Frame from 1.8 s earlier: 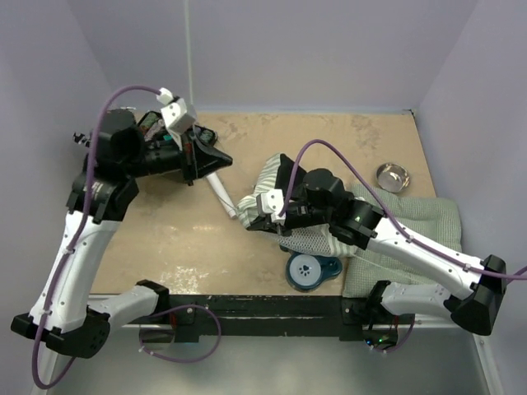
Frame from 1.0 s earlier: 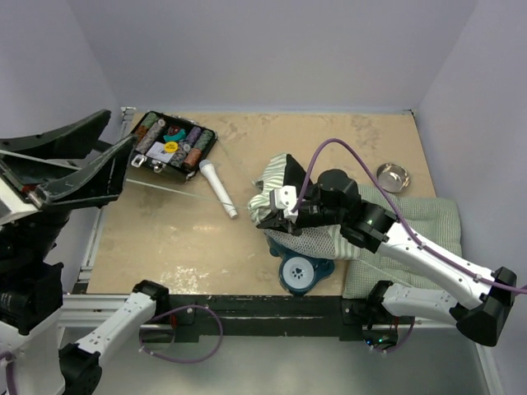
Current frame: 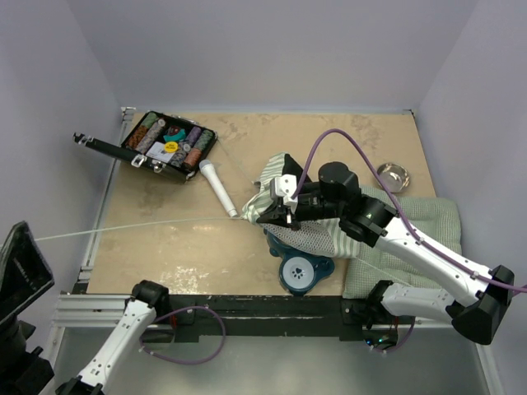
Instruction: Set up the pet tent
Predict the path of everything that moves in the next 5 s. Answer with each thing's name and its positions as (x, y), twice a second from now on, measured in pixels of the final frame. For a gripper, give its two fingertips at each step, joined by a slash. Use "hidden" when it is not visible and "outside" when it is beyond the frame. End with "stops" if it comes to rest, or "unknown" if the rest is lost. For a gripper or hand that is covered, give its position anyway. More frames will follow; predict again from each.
thin white tent pole: (177, 221) (177, 219) (177, 210) (177, 206) (177, 207) (177, 207) (177, 206) (177, 207) (177, 203) (184, 207) (243, 226)
robot's left gripper: outside/(15, 216) (28, 179)/(62, 190) outside outside outside outside outside outside outside (13, 150)/(13, 150) (135, 175)/(135, 175)
robot's right gripper: (256, 219)/(256, 219) (257, 219)/(257, 219) (258, 217)/(258, 217) (258, 216)/(258, 216) (259, 216)/(259, 216) (259, 216)/(259, 216) (259, 216)/(259, 216) (259, 216)/(259, 216) (258, 217)/(258, 217) (259, 217)/(259, 217) (263, 230)/(262, 198)

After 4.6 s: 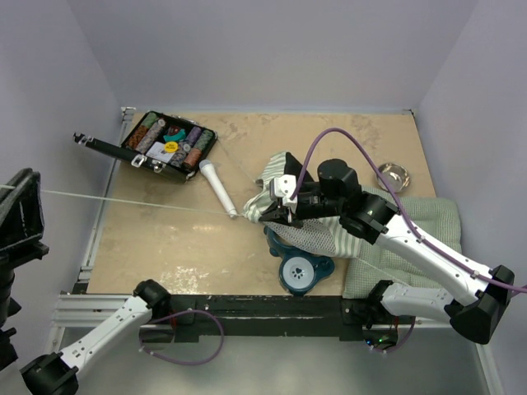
green striped pet tent fabric: (301, 210) (298, 214) (299, 214) (302, 214) (306, 214) (306, 204) (306, 192) (301, 180) stops
thin white tent pole: (185, 208) (259, 230) (263, 230) (280, 231) (297, 232) (312, 234) (326, 236) (333, 227) (340, 228) (344, 229) (346, 229)
thin white tent pole: (268, 194) (268, 194) (268, 194) (269, 194) (271, 193) (269, 182) (263, 169) (252, 174) (254, 183) (257, 188) (259, 189)
teal pet bowl holder with paw print: (297, 258) (297, 258) (297, 258) (301, 256) (305, 253) (304, 247) (301, 240) stops
green checked cushion: (402, 244) (402, 244) (402, 244) (401, 239) (400, 233) (397, 227) (393, 223) (388, 222) stops
small steel bowl: (393, 177) (393, 177) (393, 177) (396, 174) (400, 170) (403, 167) stops
robot's left gripper: (34, 164)/(34, 164) (153, 178)/(153, 178) (164, 179)/(164, 179) (166, 182)/(166, 182) (198, 198)/(198, 198) (225, 191)/(225, 191) (237, 218)/(237, 218) (242, 224)/(242, 224) (242, 233)/(242, 233) (248, 236)/(248, 236) (250, 236)/(250, 236)
robot's right gripper: (259, 218)/(259, 217) (266, 222)/(269, 187) (279, 217)/(284, 183) (272, 229)/(272, 201) (260, 214)/(260, 213) (249, 199)/(249, 199) (244, 198)/(244, 197) (249, 200)/(249, 199) (255, 193)/(254, 192) stops

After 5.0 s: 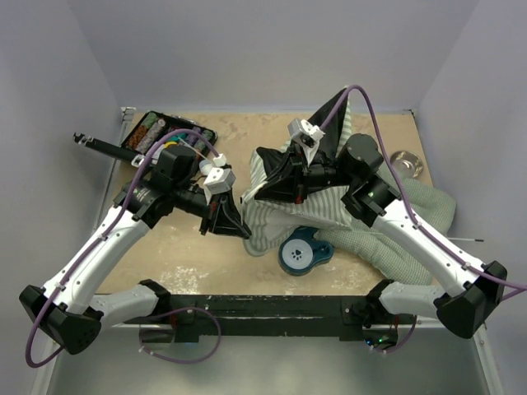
green striped pet tent fabric: (302, 184) (302, 183) (303, 183) (300, 184) (297, 184) (323, 160) (321, 163) stops
thin white tent pole: (346, 229) (344, 227) (341, 226) (340, 225) (339, 223) (342, 193) (341, 194) (338, 194) (336, 198) stops
thin white tent pole: (259, 189) hidden hidden hidden hidden hidden hidden hidden (276, 166) stops
teal pet bowl holder with paw print: (301, 240) (301, 240) (301, 240) (301, 240) (301, 239) (296, 215) stops
robot's left gripper: (250, 236)/(250, 236) (252, 237)/(252, 237) (247, 225)/(247, 225) (251, 218)/(251, 218) (250, 207)/(250, 207) (251, 191)/(251, 191) (248, 192)/(248, 192) (250, 188)/(250, 188) (236, 182)/(240, 191) (226, 160)/(230, 170) (237, 159)/(239, 167)
robot's right gripper: (253, 191)/(253, 190) (251, 190)/(251, 189) (263, 196)/(263, 194) (253, 209)/(252, 207) (249, 229)/(247, 220) (246, 232)/(243, 221) (250, 208)/(252, 191) (242, 201)/(243, 195) (244, 191)/(244, 191) stops

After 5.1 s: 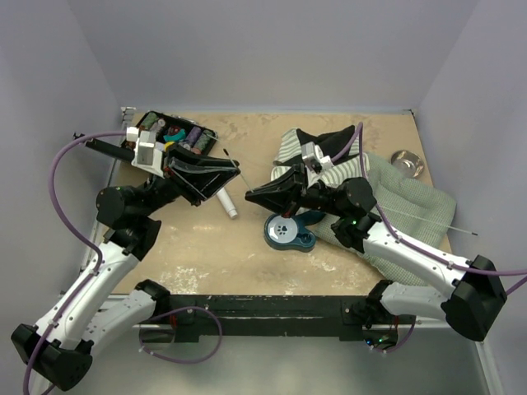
green striped pet tent fabric: (321, 165) (321, 165) (321, 165) (320, 169) (319, 170) (318, 170) (318, 170) (317, 169) (319, 168) (291, 138) (310, 145)
thin white tent pole: (338, 199) (338, 200) (338, 200) (336, 201) (339, 201) (341, 201) (343, 199) (345, 199) (345, 200) (327, 176) (332, 178)
thin white tent pole: (276, 166) (276, 166) (276, 166) (276, 166) (276, 166) (276, 166) (276, 166) (276, 166) (276, 166) hidden (271, 148)
robot's left gripper: (238, 162)/(238, 166) (242, 159)/(243, 164) (246, 165)/(246, 165) (244, 186)/(244, 186) (250, 194)/(250, 194) (246, 206)/(246, 206) (246, 209)/(246, 209) (246, 210)/(246, 210) (247, 211)/(247, 211) (259, 201)/(259, 201) (261, 194)/(261, 194)
robot's right gripper: (246, 194)/(246, 194) (246, 197)/(246, 197) (246, 210)/(247, 190) (283, 174)/(295, 143) (290, 170)/(294, 146) (272, 179)/(272, 154) (274, 193)/(275, 174) (271, 184)/(275, 164) (274, 188)/(274, 188) (267, 158)/(267, 158) (278, 168)/(278, 168)

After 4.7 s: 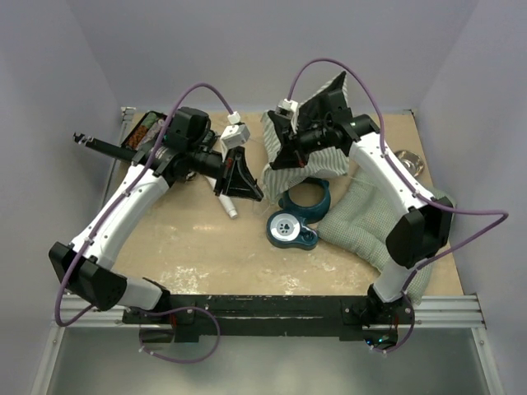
green striped pet tent fabric: (307, 142) (313, 148) (314, 152) (314, 152) (314, 152) (316, 147) (320, 139) (312, 143) (289, 161) (281, 160) (279, 160)
thin white tent pole: (268, 146) (273, 149) (276, 151) (276, 151) (276, 151) (277, 147) (280, 140) (284, 136) hidden hidden hidden
teal pet bowl holder with paw print: (298, 212) (299, 215) (300, 217) (301, 218) (301, 218) (301, 218) (301, 218) (300, 221) (297, 228) (294, 234) (293, 235)
robot's left gripper: (262, 197)/(262, 197) (259, 197)/(259, 197) (258, 197)/(258, 197) (259, 199)/(259, 199) (259, 198)/(259, 198) (261, 205)/(261, 205) (268, 209)/(268, 209) (272, 190)/(272, 190) (266, 175)/(266, 175) (254, 198)/(254, 198) (254, 200)/(254, 200)
robot's right gripper: (271, 166)/(271, 166) (286, 172)/(286, 172) (299, 206)/(297, 185) (289, 173)/(287, 143) (287, 188)/(281, 165) (279, 179)/(278, 178) (279, 185)/(279, 185) (277, 174)/(277, 174) (256, 174)/(256, 173) (255, 168)/(255, 168) (256, 168)/(256, 168)

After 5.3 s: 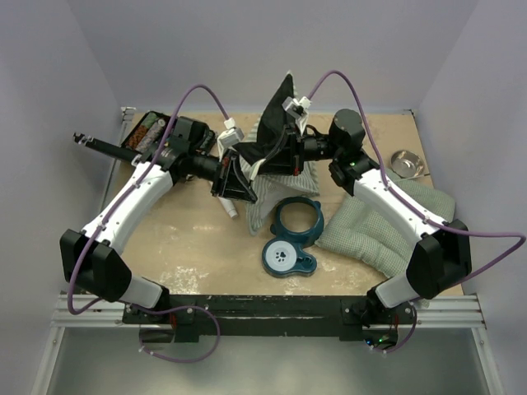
green striped pet tent fabric: (279, 160) (281, 161) (284, 161) (291, 154) (291, 156) (289, 157) (286, 158) (291, 159) stops
thin white tent pole: (325, 182) (326, 188) (327, 196) (331, 196) (333, 196) (331, 193) stops
robot's left gripper: (256, 201)/(256, 201) (258, 199)/(258, 199) (259, 196)/(259, 196) (251, 202)/(251, 206) (254, 195)/(255, 199) (256, 187)/(257, 192) (258, 187)/(258, 187) (258, 197)/(258, 197) (258, 205)/(258, 205) (259, 212)/(259, 212) (263, 215)/(263, 215)
robot's right gripper: (257, 168)/(256, 168) (257, 171)/(257, 171) (257, 175)/(257, 175) (256, 171)/(256, 170) (256, 168)/(256, 167) (255, 165)/(255, 164) (255, 164)/(255, 164) (258, 168)/(258, 168) (258, 183)/(258, 182) (261, 183)/(260, 181) (261, 187)/(259, 184)

